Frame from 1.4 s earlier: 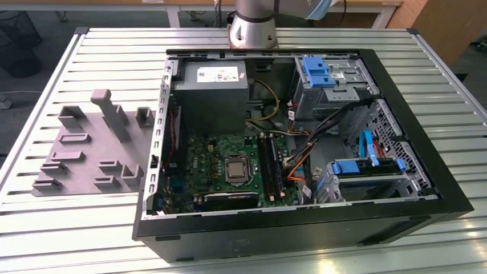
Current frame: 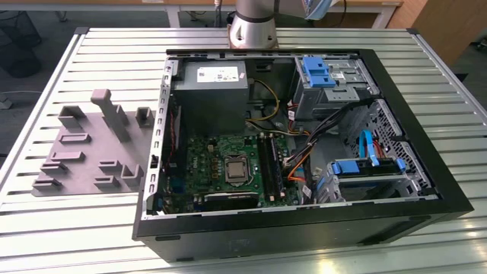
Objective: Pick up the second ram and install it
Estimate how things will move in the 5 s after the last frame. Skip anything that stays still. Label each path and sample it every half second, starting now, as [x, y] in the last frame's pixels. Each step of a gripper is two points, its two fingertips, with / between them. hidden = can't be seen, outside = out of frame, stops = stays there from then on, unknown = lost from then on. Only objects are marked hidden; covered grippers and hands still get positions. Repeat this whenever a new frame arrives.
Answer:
blue RAM stick: [305, 0] [304, 0] [304, 0] [303, 0] [302, 0] [299, 11] [297, 19] [296, 22] [295, 24] [295, 26] [294, 31]
gripper: outside outside outside outside outside outside outside [289, 2]/[286, 1] [289, 5]/[286, 5] [288, 8]/[285, 8] [287, 12]/[284, 12]

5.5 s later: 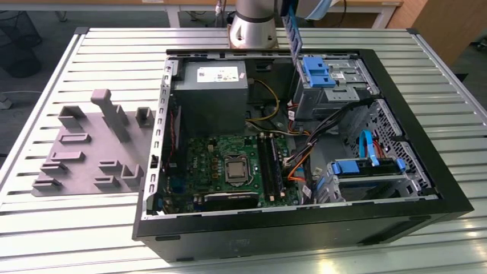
blue RAM stick: [293, 37] [292, 41] [291, 46] [291, 49] [290, 55] [289, 61] [287, 67] [286, 73] stops
gripper: [286, 17]/[283, 17] [285, 23]/[282, 23] [285, 28]/[282, 28] [285, 32]/[282, 32] [284, 38]/[281, 38] [282, 44]/[280, 44] [281, 52]/[278, 52] stops

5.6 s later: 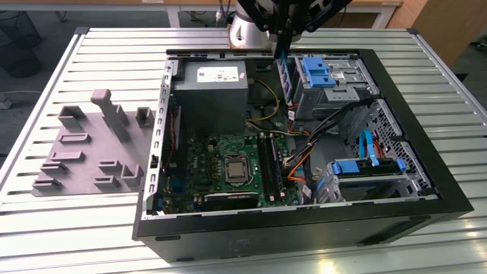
blue RAM stick: [285, 78] [284, 80] [284, 82] [284, 84] [283, 86] [283, 88] [282, 91] stops
gripper: [279, 59]/[277, 59] [279, 60]/[277, 60] [279, 60]/[276, 61] [279, 61]/[276, 61] [278, 67]/[275, 67] [277, 70]/[275, 70] [277, 73]/[274, 73] [276, 74]/[274, 74] stops

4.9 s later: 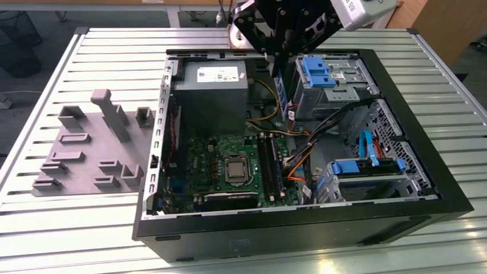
blue RAM stick: [282, 94] [282, 94] [281, 98] [280, 103] [279, 107] [279, 109] [278, 110] [278, 112] [277, 117] [276, 123] [275, 128]
gripper: [277, 77]/[274, 77] [277, 78]/[274, 78] [276, 82]/[273, 82] [275, 87]/[273, 87] [274, 91]/[272, 91] [274, 95]/[271, 95] [273, 95]/[271, 95] [273, 96]/[271, 96] [273, 101]/[270, 101] [272, 106]/[270, 106] [271, 110]/[269, 110]

